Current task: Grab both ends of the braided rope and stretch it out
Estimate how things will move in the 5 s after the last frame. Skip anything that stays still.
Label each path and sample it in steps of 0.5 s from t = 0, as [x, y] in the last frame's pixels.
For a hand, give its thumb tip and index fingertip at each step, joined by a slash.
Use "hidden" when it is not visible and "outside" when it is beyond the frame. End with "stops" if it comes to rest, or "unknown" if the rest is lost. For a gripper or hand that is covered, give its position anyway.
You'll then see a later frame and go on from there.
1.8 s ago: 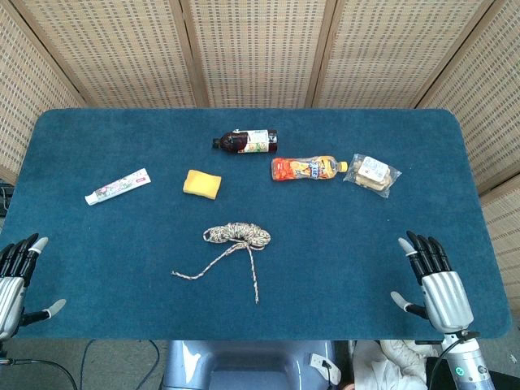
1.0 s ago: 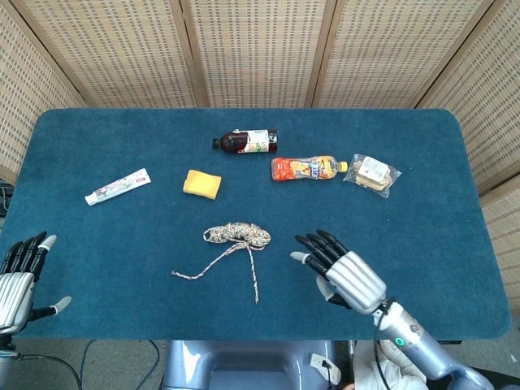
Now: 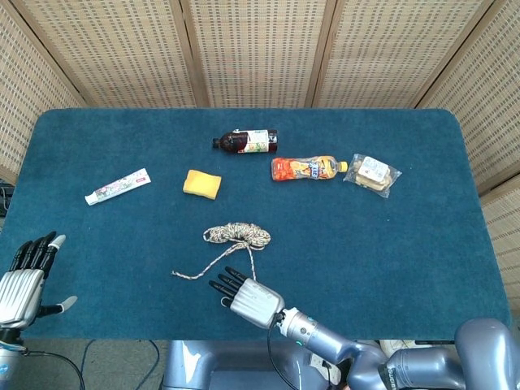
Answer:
right robot hand: [234, 305]/[223, 303] [240, 303]/[231, 300] [257, 299]/[249, 294] [272, 286]/[267, 280] [284, 272]/[279, 265] [297, 261]/[290, 249] [319, 255]/[312, 240] [321, 252]/[317, 238] [310, 253]/[307, 242] [302, 257]/[301, 247] [297, 255]/[296, 248]

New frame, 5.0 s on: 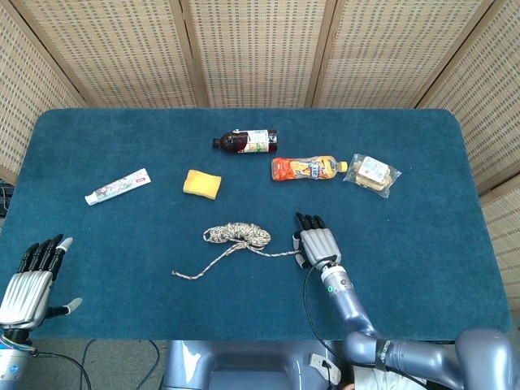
braided rope bundle: [236, 239] [236, 239] [236, 240] [236, 240] [236, 240] [236, 240] [236, 240] [236, 240] [236, 240] [234, 235] [229, 230]
left robot hand: [81, 300]/[71, 239] [81, 300]/[71, 239] [82, 299]/[74, 239] [102, 294]/[103, 240] [144, 287]/[152, 257] [170, 281]/[177, 265] [178, 280]/[184, 269] [182, 278]/[184, 272] [180, 277]/[182, 272] [148, 251]/[149, 246] [109, 221]/[108, 216]
right robot hand: [297, 255]/[296, 248] [295, 257]/[293, 252] [293, 258]/[291, 253] [292, 258]/[291, 253] [292, 258]/[291, 253] [292, 259]/[290, 254] [291, 259]/[289, 254] [292, 259]/[291, 254] [292, 258]/[291, 254] [304, 248]/[303, 243] [331, 234]/[331, 229]

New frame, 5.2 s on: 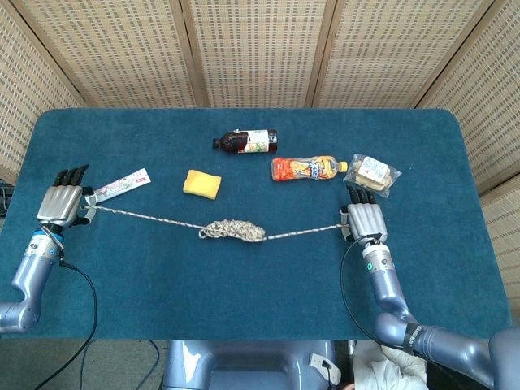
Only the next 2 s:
left robot hand: [93, 210]/[93, 205] [83, 210]/[82, 205] [82, 214]/[80, 191] [75, 229]/[59, 173] [65, 266]/[41, 207]
right robot hand: [344, 228]/[344, 223] [354, 226]/[354, 221] [355, 230]/[353, 210] [360, 240]/[361, 188] [388, 266]/[394, 214]

